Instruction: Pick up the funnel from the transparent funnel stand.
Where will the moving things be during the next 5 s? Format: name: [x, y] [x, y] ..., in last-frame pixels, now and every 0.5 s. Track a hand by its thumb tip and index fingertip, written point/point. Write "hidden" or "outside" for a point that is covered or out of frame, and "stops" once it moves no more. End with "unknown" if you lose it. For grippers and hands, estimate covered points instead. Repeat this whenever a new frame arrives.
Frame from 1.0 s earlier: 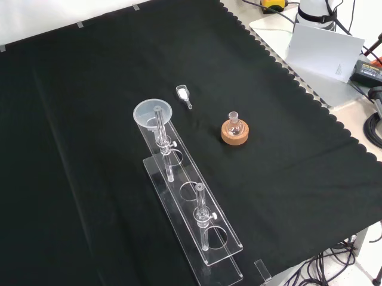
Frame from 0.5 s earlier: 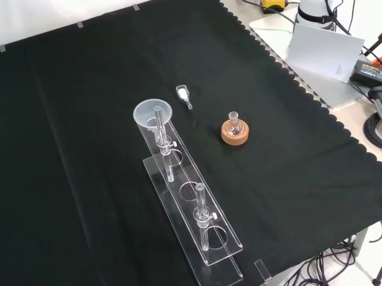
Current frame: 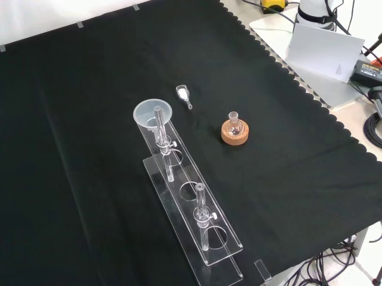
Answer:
five-fingered robot hand: outside outside [205, 8]/[136, 0] [198, 27]/[129, 7] [186, 52]/[118, 27] [185, 69]/[117, 47] [192, 81]/[123, 65] [198, 93]/[128, 82] [193, 105]/[125, 96] [183, 116]/[115, 108] [184, 123]/[120, 119]

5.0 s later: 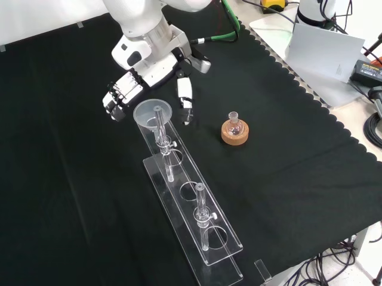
translucent plastic funnel: [153, 116] [153, 116] [153, 116] [153, 116] [153, 116] [153, 116] [154, 115] [156, 115] [158, 114] [161, 112] [166, 108]
five-fingered robot hand: [184, 123]/[120, 119] [184, 124]/[121, 119] [184, 126]/[123, 119] [184, 128]/[124, 120] [183, 129]/[124, 123] [181, 128]/[125, 124] [180, 129]/[126, 125] [180, 128]/[128, 124] [179, 126]/[131, 122] [181, 123]/[135, 118] [187, 118]/[140, 112]

